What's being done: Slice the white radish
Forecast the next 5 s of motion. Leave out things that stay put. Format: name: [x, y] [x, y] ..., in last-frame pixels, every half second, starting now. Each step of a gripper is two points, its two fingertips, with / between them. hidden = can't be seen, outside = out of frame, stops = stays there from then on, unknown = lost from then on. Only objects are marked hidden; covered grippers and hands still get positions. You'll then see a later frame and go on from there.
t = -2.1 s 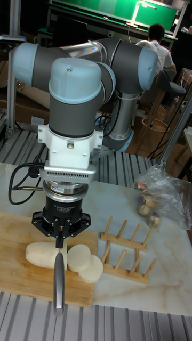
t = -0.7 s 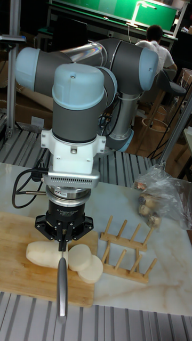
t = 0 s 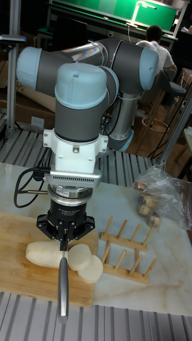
steel knife: [64, 268] [64, 266] [64, 263] [64, 261] [64, 259] [64, 257] [64, 257] [64, 258] [64, 259] [64, 260] [64, 261]
black two-finger gripper: [62, 250]/[65, 251] [62, 248]/[65, 249] [62, 245]/[65, 246] [61, 244]/[65, 244] [61, 242]/[65, 243] [61, 241]/[64, 241] [61, 241]/[64, 242] [61, 242]/[65, 242] [61, 243]/[65, 243] [61, 244]/[65, 244] [61, 245]/[65, 245]

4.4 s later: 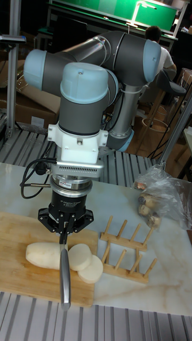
steel knife: [64, 260] [64, 261] [64, 262] [64, 263] [64, 265] [63, 266] [63, 267] [63, 268] [63, 269] [63, 270] [63, 271]
black two-finger gripper: [61, 244]/[65, 244] [61, 245]/[65, 245] [61, 246]/[65, 246] [61, 247]/[65, 247] [61, 248]/[65, 248] [61, 249]/[65, 249] [61, 250]/[65, 250] [61, 251]/[65, 252] [61, 252]/[65, 253] [61, 253]/[64, 254] [61, 255]/[64, 255]

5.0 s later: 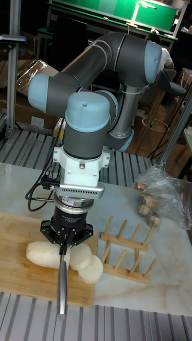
steel knife: [63, 271] [64, 269] [66, 267] [64, 270] [60, 275] [58, 282] [56, 288] [55, 291] stops
peeled white radish: [47, 255] [49, 253] [51, 252] [49, 254] [45, 257] [44, 259] [43, 261] stops
thick round radish slice: [81, 257] [86, 253] [92, 250] [95, 248] stops
round radish slice: [66, 257] [67, 255] [69, 253] [67, 256] [64, 259] [63, 261] [62, 263] stops
black two-finger gripper: [61, 255]/[64, 255] [62, 253]/[66, 253] [64, 251]/[68, 252] [62, 253]/[66, 253] [59, 255]/[63, 256] [58, 254]/[64, 255] [57, 253]/[64, 254] [56, 252]/[64, 253] [56, 251]/[63, 252] [56, 250]/[63, 250] [57, 249]/[63, 249]

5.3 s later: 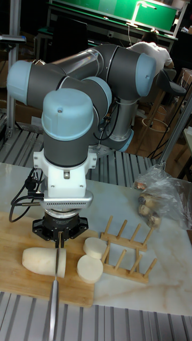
steel knife: [55, 291] [57, 289] [59, 288] [60, 286] [59, 284] [57, 281] [57, 280] [58, 279] [61, 277] [64, 276] [69, 276]
round radish slice: [61, 264] [62, 263] [62, 262] [63, 262] [63, 261] [64, 260] [64, 260] [66, 261] [69, 262] [72, 262] [74, 263]
black two-finger gripper: [57, 248]/[63, 248] [57, 247]/[62, 247] [56, 247]/[61, 247] [56, 246]/[60, 246] [58, 246]/[61, 246] [59, 245]/[62, 245] [59, 245]/[62, 246] [60, 244]/[64, 244] [62, 241]/[65, 241] [65, 239]/[68, 240] [69, 240]/[72, 240]

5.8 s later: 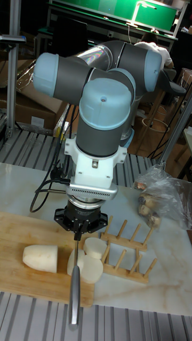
steel knife: [76, 277] [68, 278] [60, 279] [57, 280] [56, 281] [56, 279] [56, 277] [57, 275] [58, 269] [57, 266] [55, 265]
round radish slice: [76, 264] [74, 266] [71, 267] [70, 268] stops
black two-finger gripper: [76, 240]/[79, 241] [68, 242]/[71, 242] [60, 244]/[64, 244] [57, 245]/[60, 245] [56, 246]/[59, 246] [56, 245]/[60, 245] [57, 243]/[60, 244] [57, 241]/[60, 242] [58, 237]/[61, 237] [59, 234]/[62, 235] [59, 235]/[63, 236]

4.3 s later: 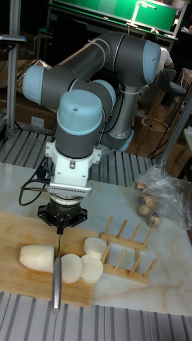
steel knife: [58, 266] [56, 265] [54, 265] [53, 264] [54, 264] [54, 264] [56, 264] [57, 264] [57, 263] [56, 257] [56, 253]
black two-finger gripper: [59, 234]/[62, 234] [59, 235]/[63, 235] [59, 236]/[63, 236] [58, 238]/[63, 239] [57, 245]/[62, 245] [56, 250]/[61, 250] [57, 251]/[61, 251] [57, 251]/[61, 252] [57, 251]/[60, 251] [56, 245]/[60, 245] [56, 240]/[59, 240]

